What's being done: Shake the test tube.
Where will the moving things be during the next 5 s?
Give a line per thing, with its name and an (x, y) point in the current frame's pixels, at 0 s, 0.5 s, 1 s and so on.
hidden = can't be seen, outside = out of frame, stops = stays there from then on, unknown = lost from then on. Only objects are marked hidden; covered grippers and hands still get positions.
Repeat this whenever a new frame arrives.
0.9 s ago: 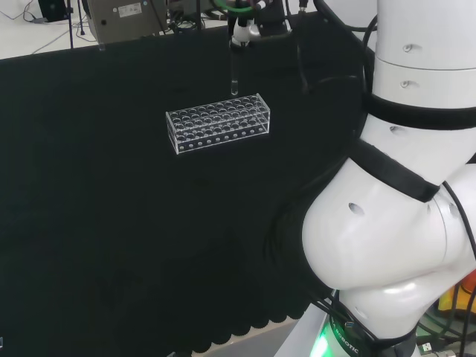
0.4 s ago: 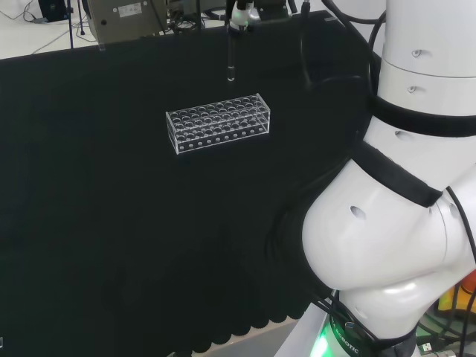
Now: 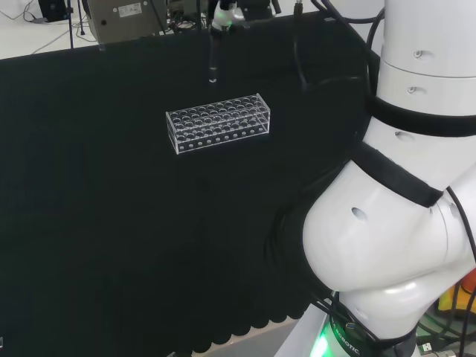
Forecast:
clear test tube: (214, 54) (181, 52) (195, 54) (214, 54) (233, 54) (251, 54) (201, 54) (190, 55) (230, 57) (278, 52) (282, 49)
robot's hand: (220, 38) (188, 35) (200, 37) (258, 39) (295, 33) (257, 38) (206, 40) (189, 38) (233, 42) (288, 35) (293, 31)

